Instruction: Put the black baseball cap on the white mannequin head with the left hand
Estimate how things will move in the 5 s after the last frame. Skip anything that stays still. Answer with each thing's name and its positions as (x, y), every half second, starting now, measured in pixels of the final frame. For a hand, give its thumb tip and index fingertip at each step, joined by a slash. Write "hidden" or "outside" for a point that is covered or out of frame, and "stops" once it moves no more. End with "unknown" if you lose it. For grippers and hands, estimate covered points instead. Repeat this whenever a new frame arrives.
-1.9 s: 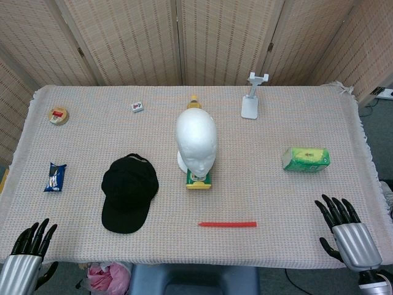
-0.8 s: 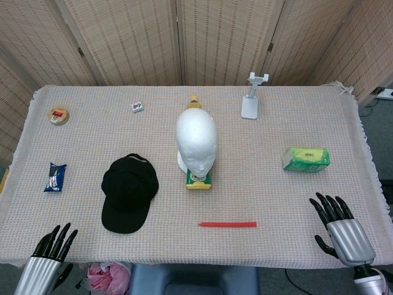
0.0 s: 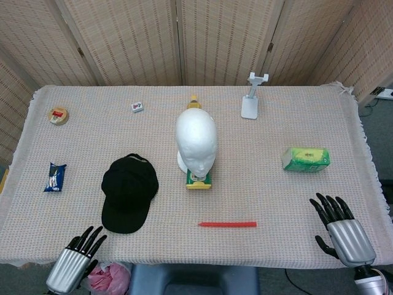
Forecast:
black baseball cap: (129, 193) (129, 193) (129, 193) (129, 193) (129, 193) (129, 193) (130, 192) (130, 192) (129, 191) (126, 185) (123, 182)
left robot hand: (97, 261)/(106, 235) (102, 250)/(108, 227) (112, 246)/(120, 224) (115, 243)/(125, 221) (116, 237)/(123, 219) (117, 232)/(122, 218) (117, 229)/(120, 216) (117, 227)/(120, 214) (116, 225)/(118, 212) (110, 220)/(110, 208) (105, 216)/(104, 206)

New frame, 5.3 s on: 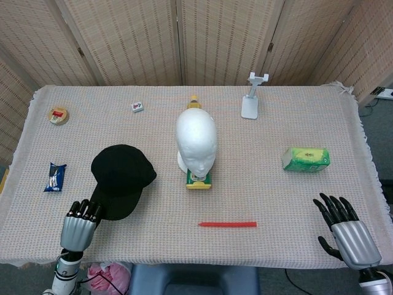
black baseball cap: (122, 181) (104, 171) (115, 153) (133, 124) (160, 108) (168, 100) (186, 114) (185, 126) (186, 134) (189, 141) (188, 142)
left robot hand: (101, 216)/(101, 206) (83, 210)/(82, 200) (90, 193)/(91, 183) (106, 160)/(110, 150) (138, 141)/(142, 130) (150, 128)/(153, 118) (171, 143)/(174, 132) (173, 158)/(176, 148) (175, 166)/(177, 155) (178, 171)/(179, 160) (177, 172)/(179, 162)
right robot hand: (319, 237)/(313, 199) (320, 237)/(314, 199) (324, 233)/(321, 195) (327, 226)/(326, 188) (329, 222)/(328, 184) (328, 218)/(327, 181) (326, 221)/(324, 184) (322, 228)/(317, 191) (322, 231)/(316, 193) stops

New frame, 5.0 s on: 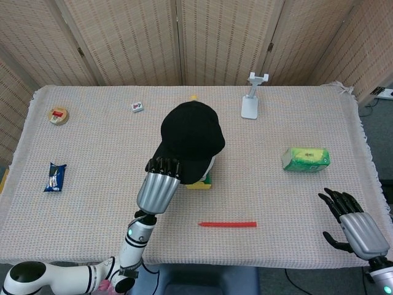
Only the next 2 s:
black baseball cap: (188, 142) (193, 148) stops
left robot hand: (177, 172)/(179, 162) (178, 177)/(181, 159) (126, 198)/(130, 162) (83, 220)/(73, 182) (57, 236)/(46, 198)
right robot hand: (324, 232)/(319, 194) (324, 231)/(319, 193) (325, 230)/(321, 192) (322, 224)/(319, 187) (322, 221)/(320, 185)

